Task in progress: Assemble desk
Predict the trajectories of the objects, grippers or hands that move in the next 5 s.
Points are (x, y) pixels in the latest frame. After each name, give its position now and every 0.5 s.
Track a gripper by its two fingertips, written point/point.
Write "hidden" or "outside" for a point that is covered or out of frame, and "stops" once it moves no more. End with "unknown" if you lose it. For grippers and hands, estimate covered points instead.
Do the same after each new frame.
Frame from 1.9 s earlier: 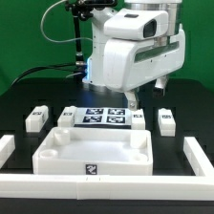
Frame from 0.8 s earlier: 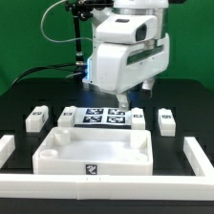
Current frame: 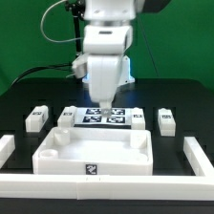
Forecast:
white square tabletop: (95, 153) (95, 154) (95, 154) (94, 155) (93, 155) (94, 155) (125, 155) (129, 157) (130, 158) (134, 159) (136, 161)
gripper: (105, 117)/(108, 105) (93, 141)/(97, 128) (98, 147)/(102, 134) (99, 141)/(100, 139) (100, 141)/(100, 140) (102, 141)/(102, 140) (132, 141)/(132, 140) (133, 145)/(134, 144) (133, 145)/(133, 144) (133, 147)/(133, 146) (132, 148)/(132, 147)

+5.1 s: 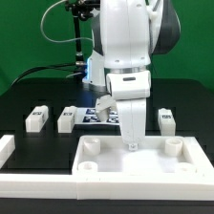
gripper: (132, 148)/(132, 147) (133, 154)/(131, 142) (133, 154)/(131, 141) (137, 139)/(139, 129) (150, 125)/(166, 117) (155, 121)/(183, 116) (163, 119)/(195, 115) (162, 119)/(193, 116) (159, 116)/(189, 115) (159, 119)/(189, 118) (158, 121)/(187, 121)

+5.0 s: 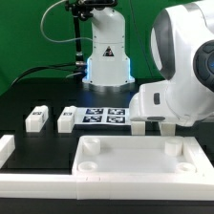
white table leg with tags: (167, 122) (167, 122) (167, 122) (168, 122) (169, 108) (172, 88) (177, 89) (179, 85) (181, 84) (184, 93) (184, 104)
gripper: (158, 121)/(187, 121) (157, 124)/(186, 124) (163, 125)/(180, 125) (165, 125)/(177, 125) (165, 109)/(179, 109) (170, 86)/(185, 85) (168, 70)/(184, 68) (168, 53)/(185, 51) (174, 59)/(193, 57) (179, 61)/(198, 59) (173, 80)/(191, 79)

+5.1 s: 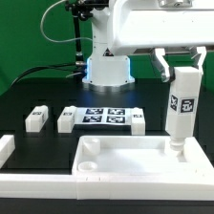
white table leg with tags: (183, 108) (194, 116) (193, 129) (192, 133) (191, 137) (191, 140) (190, 139) (190, 139) (190, 139) (190, 139) (192, 139)
gripper: (174, 79)/(192, 78) (184, 89)/(201, 87) (184, 104)/(201, 102) (184, 107)/(200, 105) (182, 114)/(198, 112) (182, 116)/(199, 114) (172, 117)/(208, 113) (172, 117)/(209, 113) (172, 120)/(209, 114) (175, 120)/(212, 112) (185, 119)/(208, 114)

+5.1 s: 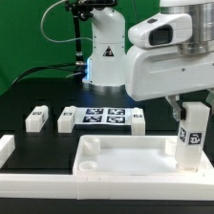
white table leg with tags: (192, 138) (190, 139) (189, 139) (187, 139) (187, 139) (187, 139) (186, 140) (185, 140) (184, 140) (187, 140) (189, 140)
gripper: (182, 119)/(206, 114) (183, 118)/(204, 117) (187, 116)/(203, 119) (179, 117)/(207, 121) (166, 123)/(209, 118) (169, 124)/(203, 115) (178, 122)/(195, 118) (175, 120)/(195, 119) (177, 119)/(193, 121) (181, 118)/(196, 121) (169, 118)/(212, 116)

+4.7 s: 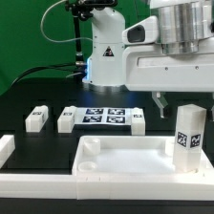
gripper: (172, 117)/(208, 119) (168, 119)/(211, 116) (168, 123)/(202, 115) (178, 120)/(195, 118) (179, 119)/(198, 120) (182, 117)/(196, 121) (189, 117)/(197, 123) (177, 116)/(212, 122) (171, 119)/outside (171, 126)/(206, 123) (179, 125)/(199, 125)

